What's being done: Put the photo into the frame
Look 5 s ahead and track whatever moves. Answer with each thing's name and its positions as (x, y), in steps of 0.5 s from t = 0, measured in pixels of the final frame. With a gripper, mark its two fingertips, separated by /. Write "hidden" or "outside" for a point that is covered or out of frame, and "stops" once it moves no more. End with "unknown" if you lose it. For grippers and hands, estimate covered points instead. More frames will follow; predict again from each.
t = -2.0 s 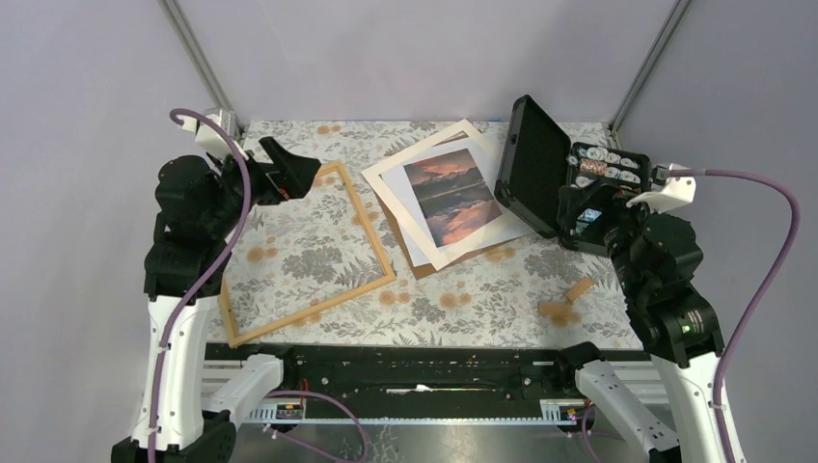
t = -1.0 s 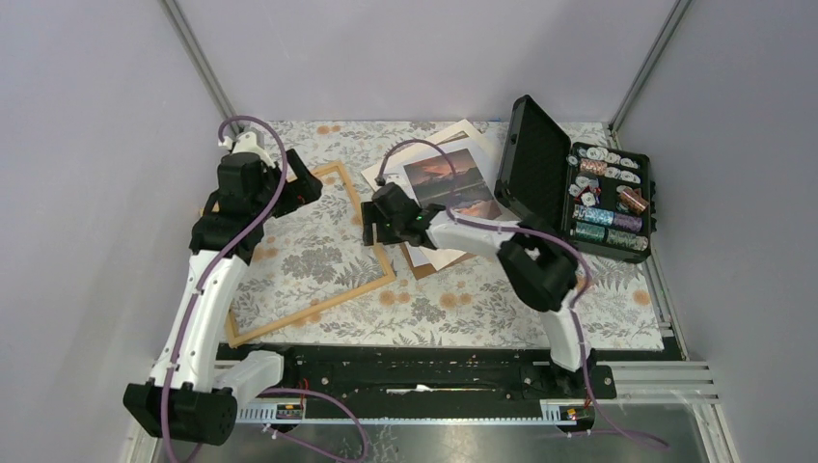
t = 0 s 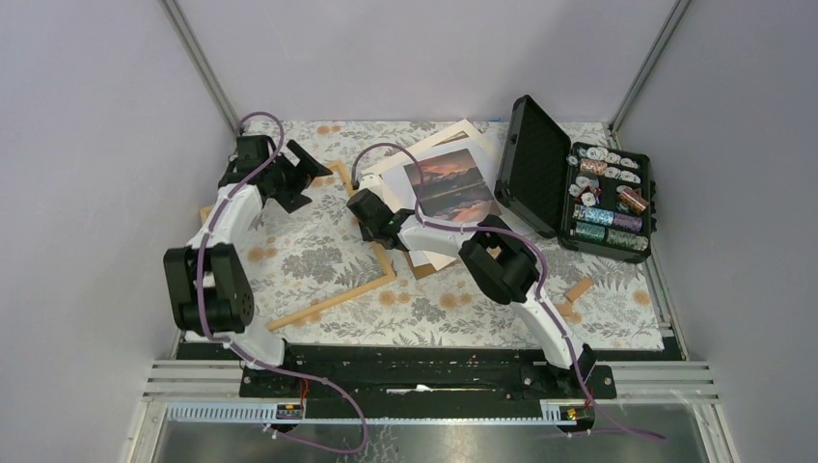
robot's left gripper: (309, 198)/(328, 171) (330, 182)/(348, 158) (342, 193)/(359, 175) (346, 189)/(359, 176) (347, 190)/(357, 179) (347, 189)/(354, 182) (344, 187)/(353, 180) stops

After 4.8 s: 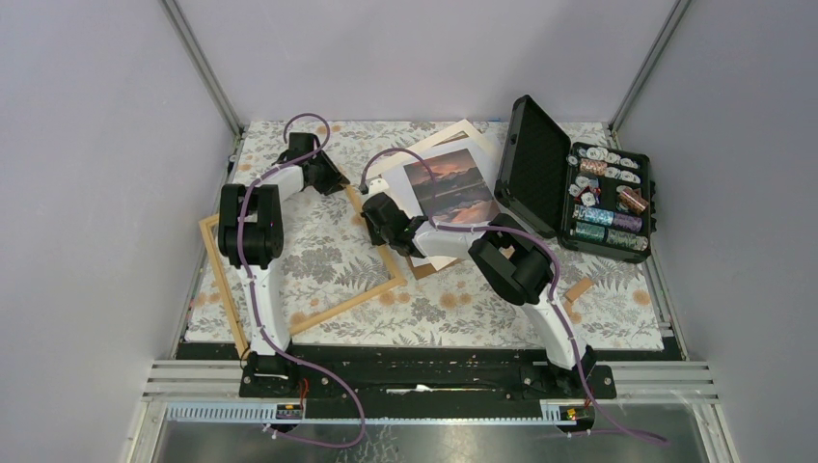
light wooden picture frame: (298, 258) (298, 256) (297, 254) (295, 252) (294, 249) (293, 248) (293, 248) (293, 248) (313, 231) (367, 221) (374, 218)
robot's left gripper: (342, 186)/(347, 181) (344, 185)/(348, 181) (345, 183)/(347, 182) (345, 181)/(346, 179) (344, 181)/(351, 175) (347, 179)/(350, 177) (349, 177)/(353, 175) (308, 173)/(343, 160) (286, 203)/(322, 191) (287, 217)/(322, 206) (292, 258)/(323, 252)
robot's right gripper: (372, 230)/(375, 229) (372, 230)/(374, 229) (372, 229)/(375, 228) (369, 228)/(371, 227) (369, 228)/(371, 227) (368, 228)/(371, 226) (369, 226)/(371, 225) (369, 226)/(371, 225) (387, 213)/(390, 213) (445, 210)/(447, 210) (452, 208)/(454, 208)

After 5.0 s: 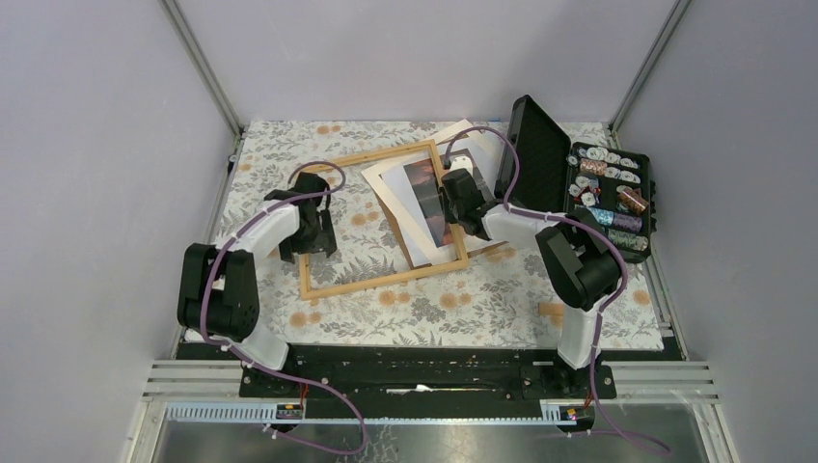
light wooden picture frame: (374, 217) (374, 217) (374, 217) (374, 218) (371, 219) (368, 219) (368, 215) (371, 218) (349, 229) (319, 238) (302, 242)
robot's left gripper: (294, 261)/(324, 255) (298, 266)/(313, 263) (295, 267)/(309, 264) (297, 266)/(304, 265) (294, 266)/(299, 264) (291, 268)/(296, 265) (286, 258)/(293, 254) (271, 263)/(297, 251) (282, 244)/(311, 233) (281, 234)/(312, 222) (286, 234)/(317, 223)
robot's right gripper: (452, 208)/(454, 208) (452, 208)/(455, 208) (452, 209)/(455, 208) (451, 209)/(453, 209) (449, 211)/(452, 210) (446, 212)/(448, 212) (444, 208)/(447, 207) (450, 207)/(453, 207) (436, 212)/(439, 212) (387, 220)/(390, 219) (375, 228)/(383, 226)

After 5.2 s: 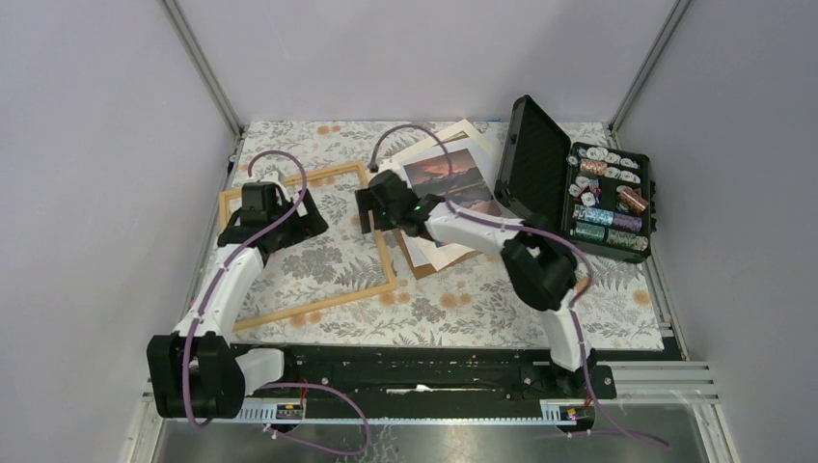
robot's left gripper: (295, 237)/(327, 225) (393, 237)/(417, 222) (423, 233)/(438, 219) (429, 234)/(445, 219) (435, 252)/(457, 239) (449, 270)/(469, 257) (456, 265)/(478, 249) (451, 268)/(473, 249) (455, 265)/(478, 247) (451, 266)/(470, 252) (455, 264)/(476, 248)
robot's right gripper: (364, 221)/(391, 214) (442, 206)/(457, 204) (465, 220)/(470, 221) (464, 222)/(466, 222) (464, 233)/(473, 233) stops

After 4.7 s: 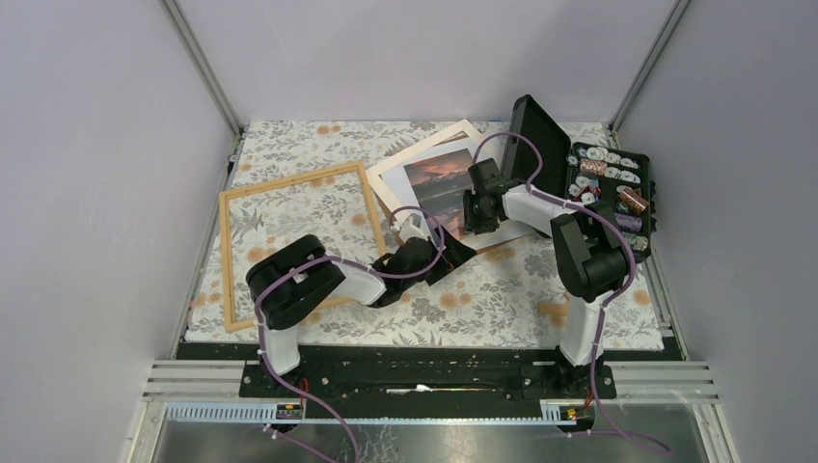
robot's left gripper: (452, 265)/(473, 250) (454, 265)/(474, 249) (453, 264)/(473, 249) (455, 263)/(476, 247) (457, 262)/(475, 248) (462, 254)/(478, 242) (453, 257)/(469, 244) (452, 252)/(477, 248) (448, 240)/(468, 235) stops
robot's right gripper: (466, 232)/(475, 232) (466, 232)/(475, 232) (465, 232)/(474, 232) (464, 232)/(473, 232) (463, 232)/(473, 232) (455, 236)/(468, 237) (459, 238)/(473, 244) (483, 252)/(491, 259) (486, 266)/(493, 275) (481, 256)/(485, 265) (479, 252)/(481, 261)

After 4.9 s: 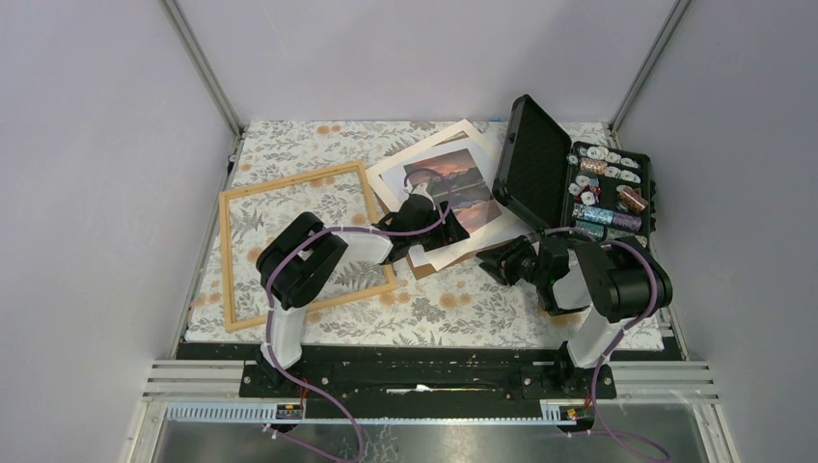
robot's left gripper: (450, 241)/(468, 234) (450, 241)/(468, 235) (443, 242)/(467, 235) (398, 222)/(418, 204) (427, 240)/(435, 221) (440, 228)/(444, 217) (442, 223)/(442, 223) (423, 215)/(423, 215) (320, 226)/(320, 226) (281, 245)/(281, 245) (274, 247)/(274, 247)
robot's right gripper: (478, 252)/(481, 261) (479, 245)/(480, 253) (479, 247)/(479, 247) (477, 238)/(477, 238) (479, 235)/(479, 235) (478, 241)/(478, 241) (478, 242)/(478, 244) (471, 243)/(468, 268) (458, 264)/(468, 282) (436, 240)/(460, 243) (408, 236)/(429, 241)

